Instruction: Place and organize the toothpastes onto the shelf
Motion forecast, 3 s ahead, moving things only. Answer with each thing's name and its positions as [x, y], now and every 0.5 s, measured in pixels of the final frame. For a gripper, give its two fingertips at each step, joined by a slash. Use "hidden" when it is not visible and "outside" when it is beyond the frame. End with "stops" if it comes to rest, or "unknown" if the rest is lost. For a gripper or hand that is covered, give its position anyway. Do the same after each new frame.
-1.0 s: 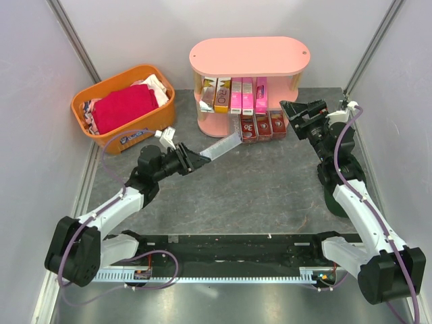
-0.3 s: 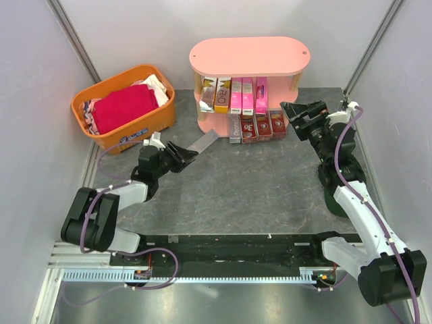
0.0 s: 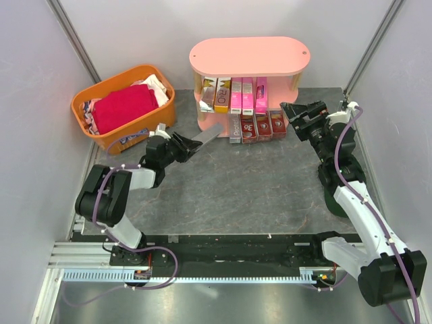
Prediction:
silver toothpaste box: [206, 137] [208, 127] [211, 124] [217, 124] [221, 124] stops
robot's left gripper: [198, 147]/[201, 142] [202, 139]/[204, 133] [209, 134]/[211, 129] [215, 134]/[216, 129] [228, 146]/[234, 136] [221, 156]/[229, 147] [206, 135]/[221, 133]

